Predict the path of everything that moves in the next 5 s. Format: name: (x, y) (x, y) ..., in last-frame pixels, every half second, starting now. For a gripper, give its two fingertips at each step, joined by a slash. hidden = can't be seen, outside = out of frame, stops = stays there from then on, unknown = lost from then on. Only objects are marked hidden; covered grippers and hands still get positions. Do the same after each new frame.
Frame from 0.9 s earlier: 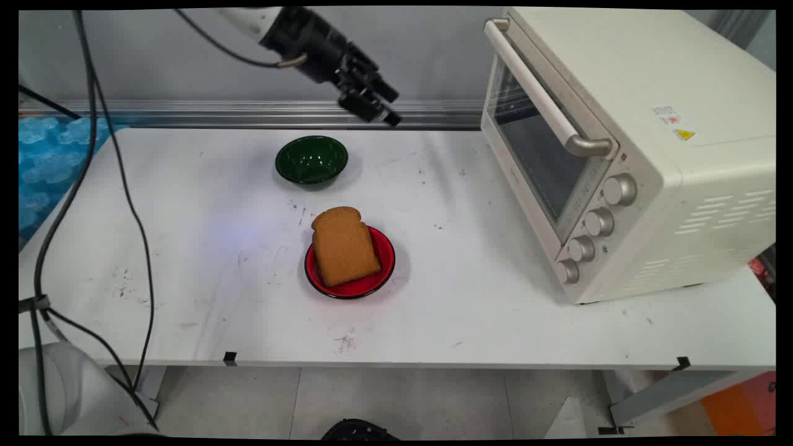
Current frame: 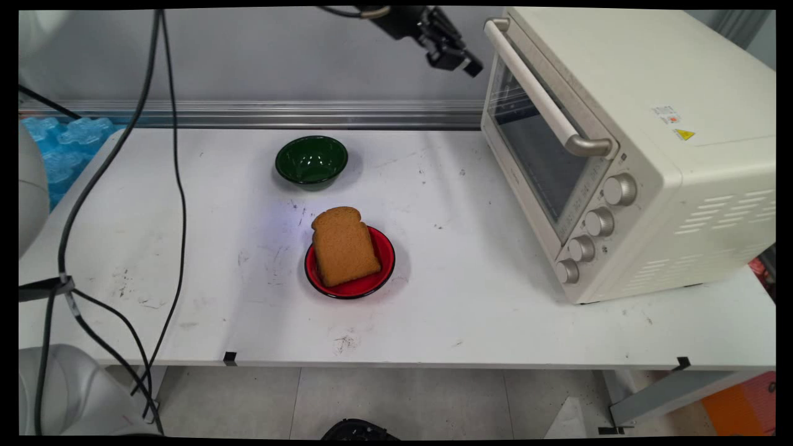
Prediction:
cream toaster oven door with glass window: (544, 131) (544, 131) (544, 131) (544, 131) (544, 131) (545, 131) (544, 132) (539, 133) (531, 136) (522, 139) (511, 143)
black robot gripper: (477, 72)/(472, 67) (514, 61)/(509, 56) (539, 60)/(534, 55) (551, 64)/(546, 59) (552, 71)/(547, 66) (553, 79)/(547, 74) (552, 85)/(546, 80) (542, 89)/(536, 84) (527, 96)/(521, 91) (511, 106)/(505, 101) (495, 118)/(489, 113)

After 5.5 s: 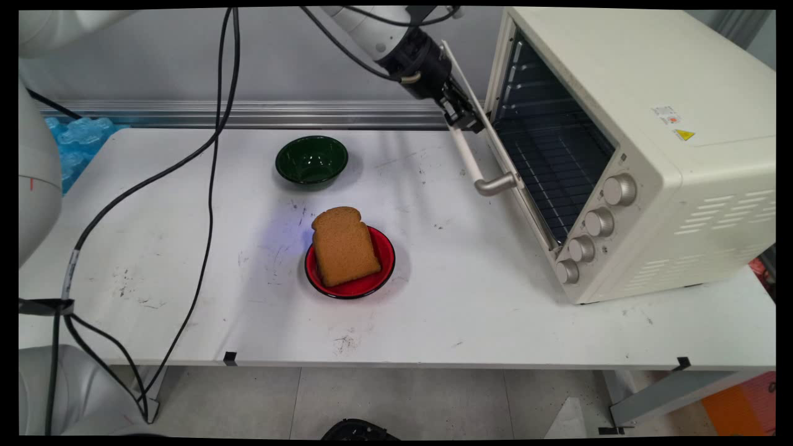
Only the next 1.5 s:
cream toaster oven door with glass window: (501, 146) (490, 153) (480, 159) (473, 162)
black robot gripper: (480, 129)/(473, 124) (467, 138)/(460, 133) (453, 147)/(447, 142) (445, 154)/(439, 149)

